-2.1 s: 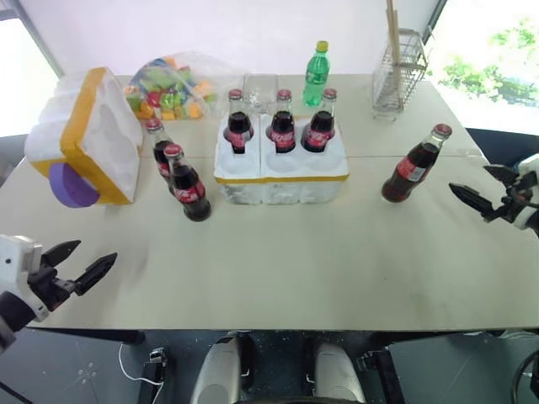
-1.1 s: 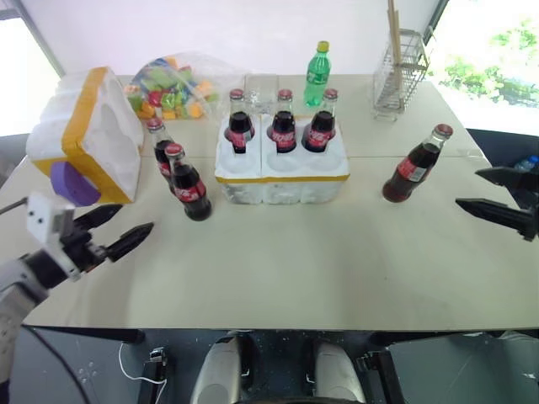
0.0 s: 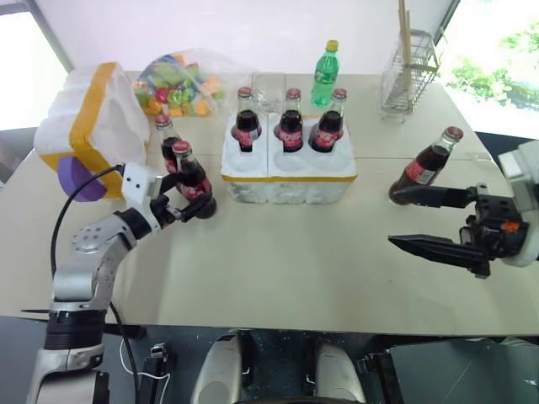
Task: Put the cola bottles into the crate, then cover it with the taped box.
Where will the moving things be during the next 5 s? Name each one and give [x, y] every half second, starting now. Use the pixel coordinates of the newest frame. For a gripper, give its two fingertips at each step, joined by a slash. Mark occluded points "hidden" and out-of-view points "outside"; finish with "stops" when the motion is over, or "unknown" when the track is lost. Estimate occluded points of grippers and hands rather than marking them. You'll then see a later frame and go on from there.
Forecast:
glass cola bottle: [195, 182] [195, 183] [215, 180] [277, 139] [302, 145] [295, 152] stops
glass cola bottle: [174, 157] [174, 157] [174, 157] [174, 157] [174, 157] [174, 157] [174, 157] [175, 157] [179, 155] [174, 146] [241, 117]
left gripper: [183, 174]/[211, 196] [185, 178]/[214, 189] [211, 175]/[235, 195] [272, 133]/[295, 155] [297, 141]/[318, 162] [255, 150]/[281, 178] [188, 167]/[218, 188] [160, 153]/[195, 166] [171, 154]/[202, 159] [172, 145]/[200, 152] [238, 114]/[266, 127]
right gripper: [393, 194]/[387, 238] [393, 193]/[388, 236] [391, 195]/[384, 236] [385, 199]/[373, 240] [379, 203]/[364, 241] [376, 195]/[360, 231] [376, 181]/[359, 217] [373, 174]/[357, 211] [377, 172]/[359, 208] [377, 176]/[358, 210] [377, 178]/[356, 210]

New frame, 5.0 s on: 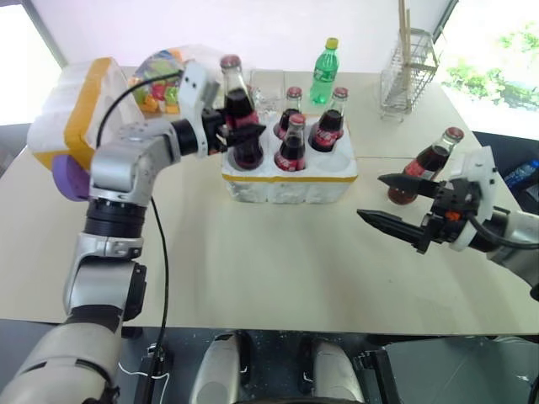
glass cola bottle: [241, 117] [248, 146] [248, 150] [247, 153] [244, 153] [242, 153] stops
glass cola bottle: [421, 168] [421, 168] [421, 168] [421, 168] [421, 168] [424, 163] [408, 144] [359, 114] [340, 135] [325, 153] [325, 149]
left gripper: [238, 114]/[266, 127] [247, 146]/[269, 161] [231, 157]/[248, 182] [224, 174]/[235, 209] [251, 184]/[261, 222] [251, 180]/[263, 218] [251, 177]/[264, 215] [248, 173]/[262, 208] [243, 166]/[260, 202] [239, 160]/[258, 196] [80, 132]/[126, 159]
right gripper: [377, 178]/[356, 210] [381, 180]/[357, 211] [394, 187]/[368, 214] [419, 191]/[390, 209] [443, 171]/[410, 177] [434, 161]/[403, 164] [412, 143]/[383, 146] [360, 116]/[331, 123] [349, 123]/[322, 144] [343, 126]/[318, 160] [376, 127]/[365, 168]

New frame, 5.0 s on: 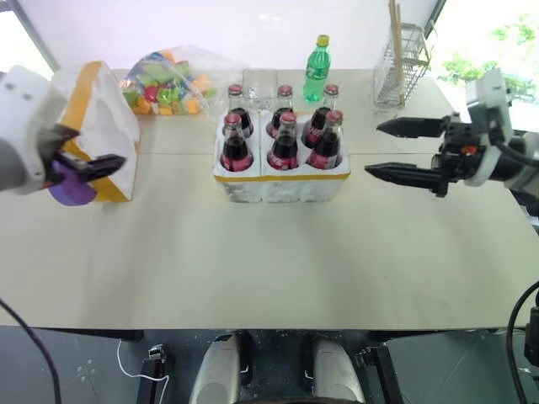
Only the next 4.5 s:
white foam box with yellow tape: [88, 133] [88, 133] [88, 133] [91, 128] [95, 109] [128, 62] [246, 52] [289, 72] [294, 102] [297, 118]
left gripper: [80, 132]/[126, 159] [25, 164]/[62, 192] [67, 170]/[89, 186] [75, 169]/[93, 182] [75, 156]/[90, 170] [92, 110]/[103, 120] [160, 61]/[165, 73] [198, 64]/[200, 78] [207, 83]/[206, 100] [194, 104]/[190, 136]
right gripper: [376, 127]/[365, 168] [364, 125]/[353, 167] [353, 130]/[341, 173] [354, 130]/[341, 175] [357, 127]/[343, 173] [370, 129]/[354, 169] [398, 130]/[374, 162] [405, 133]/[378, 163] [401, 135]/[375, 165] [393, 141]/[369, 171]

